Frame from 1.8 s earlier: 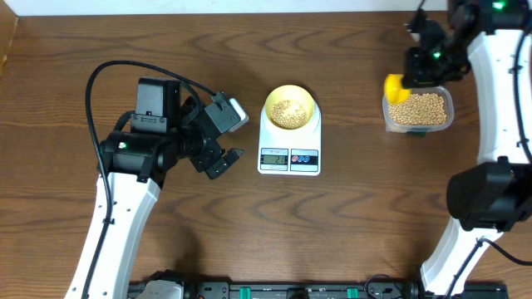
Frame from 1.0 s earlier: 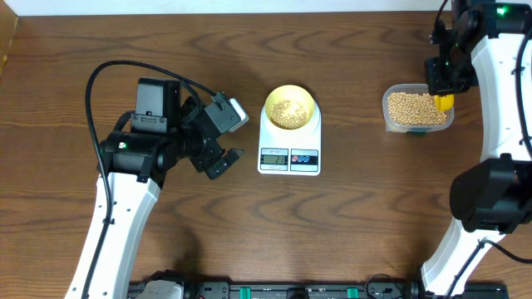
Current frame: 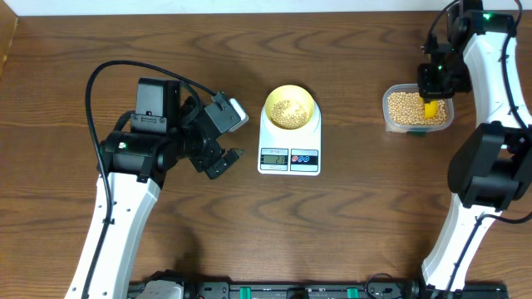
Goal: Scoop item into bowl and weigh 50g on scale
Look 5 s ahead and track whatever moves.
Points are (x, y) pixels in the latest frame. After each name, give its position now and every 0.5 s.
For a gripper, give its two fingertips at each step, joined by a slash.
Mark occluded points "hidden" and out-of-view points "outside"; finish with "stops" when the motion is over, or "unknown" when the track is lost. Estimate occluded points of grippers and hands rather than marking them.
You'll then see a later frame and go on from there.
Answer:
yellow measuring scoop: (431, 102) (420, 105) (427, 102) (438, 105) (432, 91) (382, 81) (335, 81) (313, 85) (306, 84) (298, 83) (299, 80)
robot's right gripper: (425, 99)/(425, 99) (415, 98)/(415, 98) (432, 99)/(432, 99) (447, 99)/(447, 99) (442, 88)/(442, 88) (389, 77)/(389, 77) (343, 76)/(343, 76) (317, 81)/(317, 81) (305, 86)/(305, 86) (299, 83)/(299, 83) (300, 82)/(300, 82)

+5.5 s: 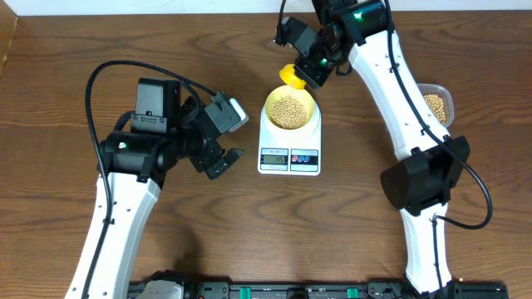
yellow measuring scoop: (298, 74) (296, 78) (328, 40) (402, 63) (422, 74) (427, 85) (422, 94) (416, 102) (423, 102) (427, 103) (429, 96)
robot's right gripper: (299, 75)/(299, 75) (297, 79)/(297, 79) (335, 39)/(335, 39) (402, 57)/(402, 57) (426, 63)/(426, 63) (429, 88)/(429, 88) (421, 90)/(421, 90) (409, 98)/(409, 98) (425, 97)/(425, 97) (433, 97)/(433, 97) (441, 91)/(441, 91)

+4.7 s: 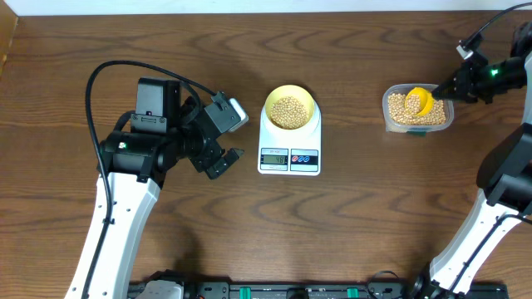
yellow measuring scoop: (427, 99) (431, 95) (393, 87) (355, 80) (316, 83) (305, 87) (304, 85) (303, 83) (306, 80) (308, 77) (303, 80)
robot's right gripper: (435, 94)/(435, 94) (439, 89)/(439, 89) (422, 76)/(422, 76) (366, 73)/(366, 73) (320, 78)/(320, 78) (309, 83)/(309, 83) (305, 87)/(305, 87) (310, 79)/(310, 79) (315, 73)/(315, 73) (317, 72)/(317, 72) (311, 75)/(311, 75)

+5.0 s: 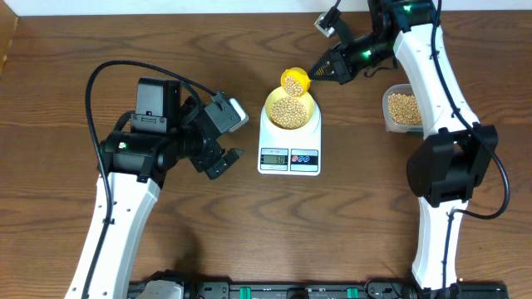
yellow measuring scoop: (303, 80) (313, 74) (325, 62) (371, 51) (422, 53) (443, 66) (437, 79) (435, 83) (433, 87) (438, 95) (445, 103)
single soybean: hidden hidden hidden (372, 68) (361, 126) (340, 218) (325, 265) (324, 257) (322, 248) stops
robot's right gripper: (311, 75)/(311, 75) (319, 69)/(319, 69) (325, 62)/(325, 62) (386, 45)/(386, 45) (444, 48)/(444, 48) (460, 60)/(460, 60) (434, 78)/(434, 78) (425, 81)/(425, 81) (426, 82)/(426, 82) (447, 89)/(447, 89) (446, 98)/(459, 105)

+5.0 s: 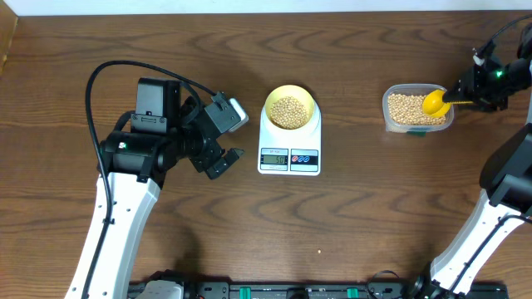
robot's right gripper: (446, 98)/(459, 105) (451, 111)/(471, 119) (448, 121)/(487, 136) (465, 81)/(506, 96) (403, 62)/(443, 70) (411, 25)/(454, 29) (417, 5)/(463, 6) (459, 3)/outside outside (453, 30)/(523, 10) (426, 105)/(485, 95)

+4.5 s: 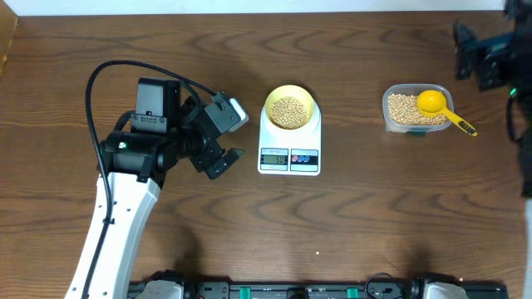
robot's left gripper: (216, 114)/(240, 152) (216, 114)/(240, 152) (216, 114)/(240, 152) (216, 114)/(240, 151) (216, 114)/(240, 152) (216, 114)/(240, 152) (216, 114)/(240, 152) (216, 114)/(240, 152) (216, 114)/(240, 152) (191, 99)/(232, 124) (180, 133)/(224, 148)
robot's right gripper: (453, 30)/(523, 10) (426, 105)/(485, 95) (405, 152)/(459, 144) (398, 168)/(447, 161) stops

